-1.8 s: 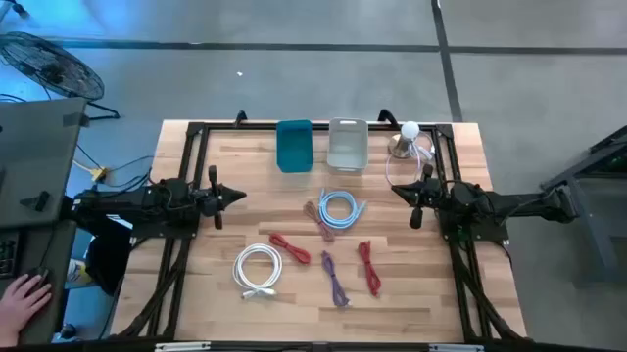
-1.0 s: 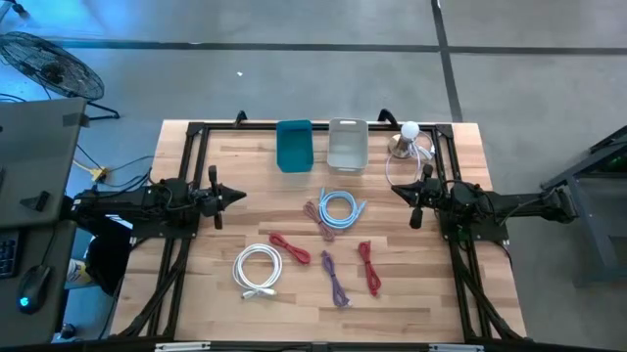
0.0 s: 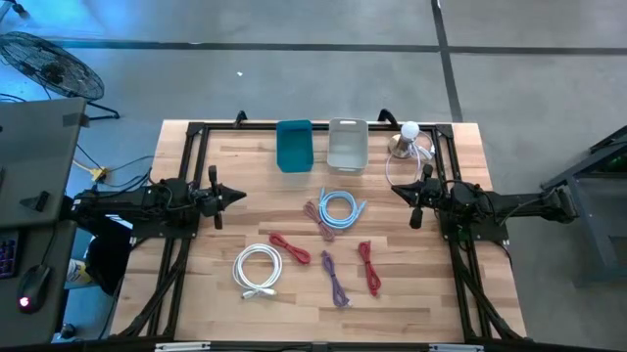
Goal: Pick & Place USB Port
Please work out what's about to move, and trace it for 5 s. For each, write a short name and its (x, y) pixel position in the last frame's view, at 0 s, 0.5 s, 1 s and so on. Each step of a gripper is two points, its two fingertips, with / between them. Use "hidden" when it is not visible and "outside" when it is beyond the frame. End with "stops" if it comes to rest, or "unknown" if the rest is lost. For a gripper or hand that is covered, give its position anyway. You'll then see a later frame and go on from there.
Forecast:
robot's right gripper: (391, 188)/(391, 187) (391, 188)/(391, 187) (391, 189)/(391, 189) (390, 192)/(390, 192) (393, 184)/(393, 183) (383, 181)/(383, 179) (372, 185)/(373, 183) (367, 191)/(368, 189) (364, 199)/(365, 194) (360, 212)/(361, 204) (357, 218)/(357, 210)

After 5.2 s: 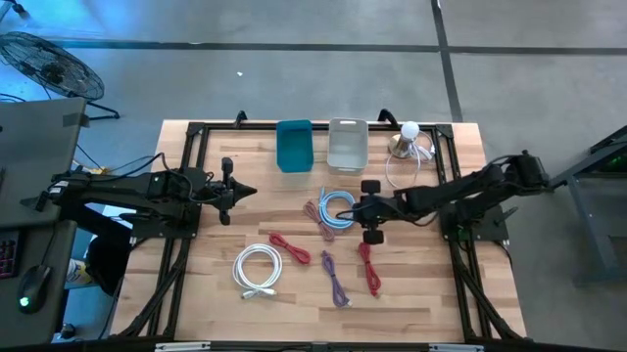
robot's right gripper: (353, 217)/(352, 209) (351, 219)/(350, 211) (353, 225)/(351, 218) (352, 224)/(350, 217) (350, 226)/(349, 219) (344, 223)/(343, 215) (345, 228)/(343, 215) (345, 234)/(342, 221) (341, 238)/(338, 227) (338, 236)/(337, 232) (334, 223)/(333, 219)

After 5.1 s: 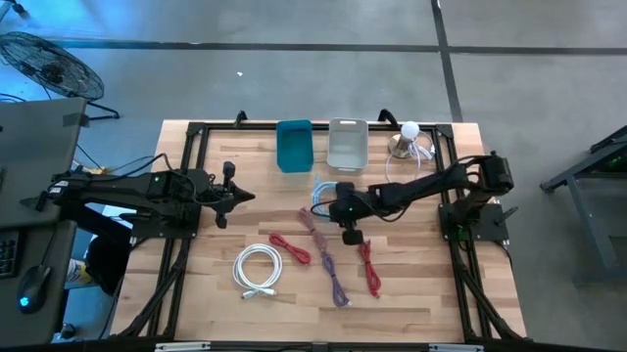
light blue coiled cable: (331, 199) (327, 176) (329, 156) (332, 138) (343, 126) (351, 116) (354, 116) (350, 116) (351, 117) (351, 120) (350, 125)
robot's right gripper: (331, 220)/(331, 216) (324, 195)/(324, 191) (317, 173)/(317, 171) (324, 158)/(325, 156) (333, 143)/(334, 141) (343, 133)/(343, 131) (343, 133)/(344, 132) (341, 132)/(342, 131) (342, 134)/(343, 132) (344, 136)/(345, 135) (344, 142)/(345, 140)

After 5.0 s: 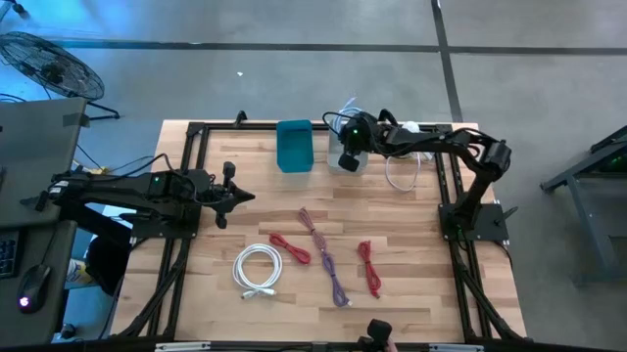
light blue coiled cable: (350, 125) (349, 128) (348, 134) (347, 139) (347, 145) stops
robot's left gripper: (255, 197)/(255, 197) (255, 197)/(255, 197) (255, 197)/(255, 197) (254, 197)/(254, 197) (253, 198)/(253, 198) (254, 200)/(254, 200) (256, 200)/(256, 200) (266, 207)/(266, 207) stops
robot's right gripper: (344, 142)/(345, 140) (342, 143)/(345, 138) (340, 147)/(342, 142) (341, 146)/(343, 141) (337, 156)/(338, 151) (342, 178)/(343, 172) (367, 190)/(369, 184) (383, 194)/(387, 188) (398, 197)/(401, 192) (389, 222)/(389, 216) (388, 233)/(387, 227)

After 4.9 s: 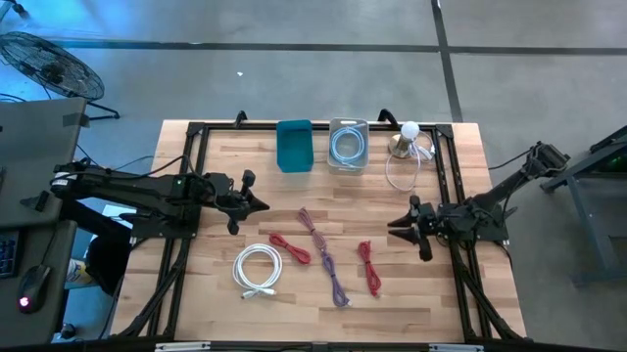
robot's right gripper: (388, 232)/(387, 226) (388, 236)/(387, 230) (384, 235)/(384, 229) (379, 240)/(379, 234) (378, 242)/(378, 236) (375, 248)/(375, 238) (376, 247)/(376, 238) (376, 254)/(377, 243) (372, 262)/(374, 251) (368, 269)/(370, 259) (364, 266)/(368, 257)

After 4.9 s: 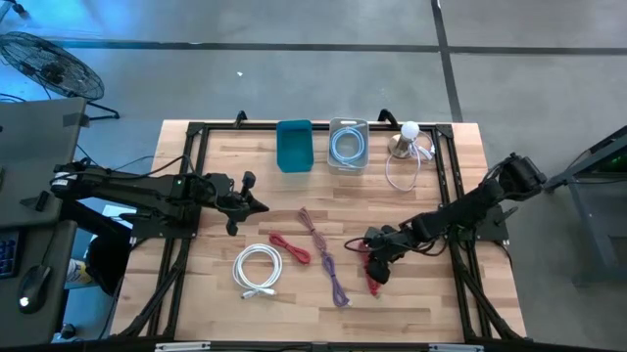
red bundled cable: (369, 268) (369, 268) (369, 268) (368, 267) (368, 266) (368, 265) (367, 266) (352, 251) (340, 236) (336, 230) (333, 228)
robot's left gripper: (269, 210)/(269, 210) (267, 210)/(267, 210) (267, 211)/(267, 211) (267, 211)/(267, 211) (267, 212)/(267, 212) (266, 213)/(266, 213) (266, 214)/(266, 214) (266, 214)/(266, 214) (267, 214)/(267, 214) (272, 215)/(272, 216) (288, 213)/(284, 222)
robot's right gripper: (365, 267)/(369, 258) (366, 263)/(371, 255) (365, 265)/(369, 257) (365, 263)/(370, 254) (362, 265)/(367, 258) (364, 261)/(366, 258) (364, 257)/(364, 257) (346, 246)/(346, 246) (334, 229)/(334, 229) (333, 225)/(333, 225) (333, 221)/(333, 221)

